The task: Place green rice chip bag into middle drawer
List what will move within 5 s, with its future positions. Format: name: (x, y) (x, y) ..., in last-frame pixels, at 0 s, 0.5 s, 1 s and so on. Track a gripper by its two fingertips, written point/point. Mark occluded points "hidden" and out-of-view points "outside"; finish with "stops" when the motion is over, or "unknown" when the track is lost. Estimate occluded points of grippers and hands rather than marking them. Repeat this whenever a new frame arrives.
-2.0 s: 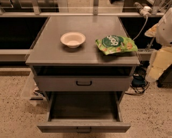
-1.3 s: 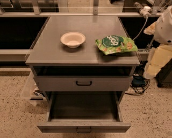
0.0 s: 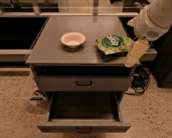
green rice chip bag: (116, 45) (116, 45) (116, 45) (116, 45) (116, 45) (116, 46) (116, 47) (116, 46) (116, 41) (115, 33) (116, 38)
robot gripper: (128, 65)/(128, 23) (129, 66)/(130, 27) (130, 67)/(132, 32) (123, 65)/(124, 32) (117, 63)/(116, 31) (117, 63)/(115, 35) (117, 63)/(114, 38) (117, 59)/(114, 40) (116, 50)/(114, 35) (117, 41)/(114, 28) (118, 46)/(115, 32)

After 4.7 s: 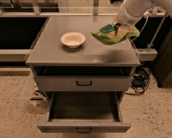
green rice chip bag: (116, 33) (116, 41) (120, 51) (117, 64) (110, 78) (109, 90) (110, 96) (114, 102) (119, 113) (121, 120) (120, 119)
robot gripper: (117, 41)/(114, 28) (119, 48)/(115, 34) (120, 60)/(119, 43) (117, 73)/(117, 55) (112, 87)/(110, 69) (108, 98)/(108, 82) (109, 104)/(109, 89) (112, 110)/(112, 95) (117, 121)/(118, 108) (120, 127)/(121, 116) (119, 126)/(120, 115)

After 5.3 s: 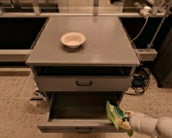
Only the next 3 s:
green rice chip bag: (120, 118) (116, 109) (113, 106) (109, 107) (101, 111) stops
robot gripper: (119, 125)/(119, 115) (116, 116)/(117, 106) (113, 113)/(114, 103) (109, 114)/(110, 105) (101, 117)/(102, 109) (101, 117)/(102, 109) (100, 116)/(104, 107)

